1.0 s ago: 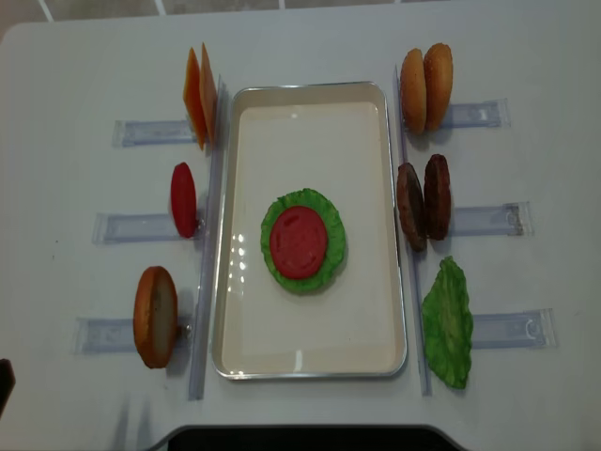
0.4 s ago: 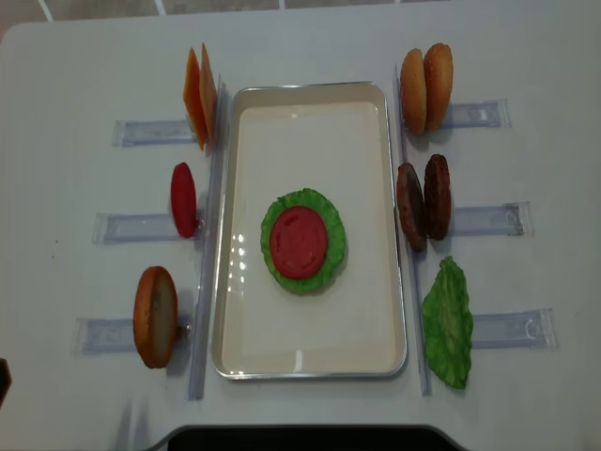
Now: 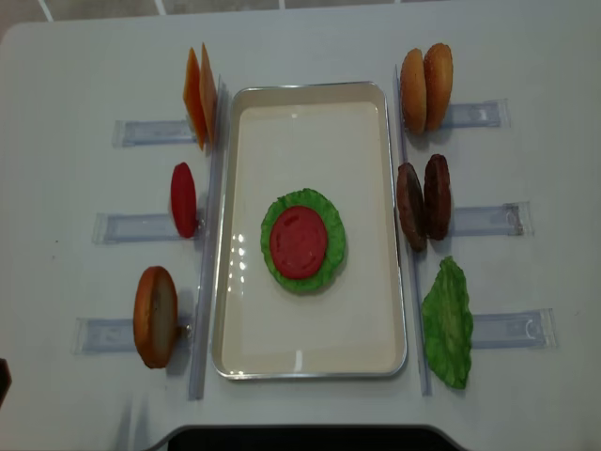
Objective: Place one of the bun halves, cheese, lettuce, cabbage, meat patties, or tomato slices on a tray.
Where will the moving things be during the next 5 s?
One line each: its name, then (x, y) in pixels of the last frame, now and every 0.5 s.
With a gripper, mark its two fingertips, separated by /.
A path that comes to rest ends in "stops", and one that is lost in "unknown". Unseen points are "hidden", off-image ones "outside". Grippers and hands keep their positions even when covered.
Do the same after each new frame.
brown meat patty: (411, 207) (411, 207) (411, 207) (411, 207) (411, 207) (411, 207) (416, 205) (407, 175) (287, 180) (258, 206) (276, 227)
black robot gripper: outside outside outside (529, 119)/(566, 110) (386, 144)/(424, 137) (379, 182)/(419, 175) (399, 201)/(421, 197) (397, 167)/(414, 165) (287, 169)/(283, 162) (261, 197)/(253, 189) (280, 219)/(272, 210)

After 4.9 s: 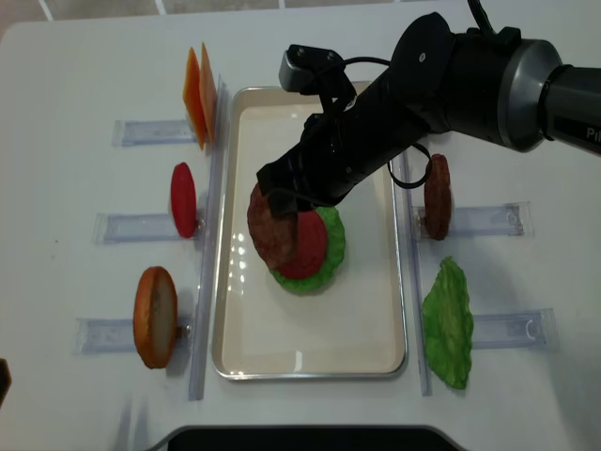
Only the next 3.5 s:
brown meat patty: (272, 225) (286, 233) (292, 238) (300, 239) stops
black robot gripper: (276, 217)/(269, 209) (290, 225)/(283, 216) (292, 226)/(291, 215) (361, 124)/(401, 107) outside outside outside outside

